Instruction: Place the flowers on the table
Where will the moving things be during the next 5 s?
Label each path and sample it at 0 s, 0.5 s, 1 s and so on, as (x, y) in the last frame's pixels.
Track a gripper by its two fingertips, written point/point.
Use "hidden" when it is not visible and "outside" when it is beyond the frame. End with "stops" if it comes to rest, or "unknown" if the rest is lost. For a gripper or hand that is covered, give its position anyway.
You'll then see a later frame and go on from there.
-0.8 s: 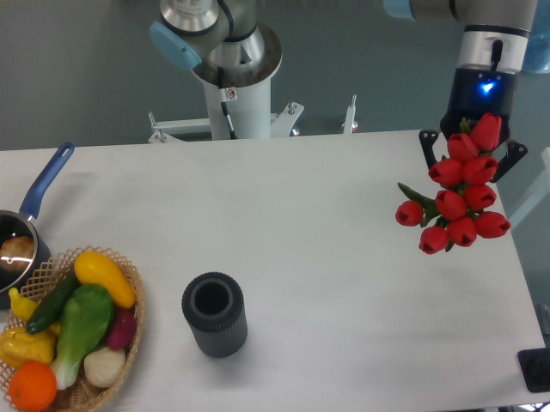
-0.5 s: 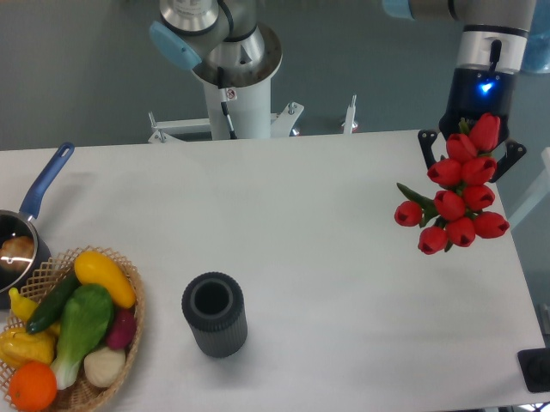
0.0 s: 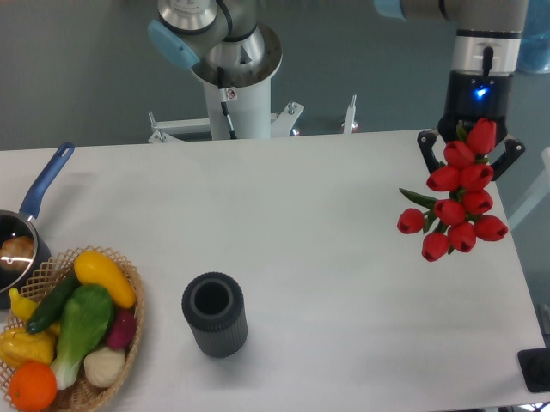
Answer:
red tulip bouquet: (458, 197) (443, 213) (416, 230) (388, 246) (367, 264) (355, 274) (351, 279) (353, 284) (358, 290) (363, 291) (363, 291)
gripper: (465, 206)/(453, 205) (456, 206)/(444, 205) (429, 216)/(418, 215) (402, 235)/(393, 233) (382, 254)/(374, 251) (368, 269)/(359, 265) (368, 270)/(356, 266) (371, 272)/(354, 266) (381, 274)/(348, 261) (408, 258)/(360, 244) (463, 228)/(402, 230)

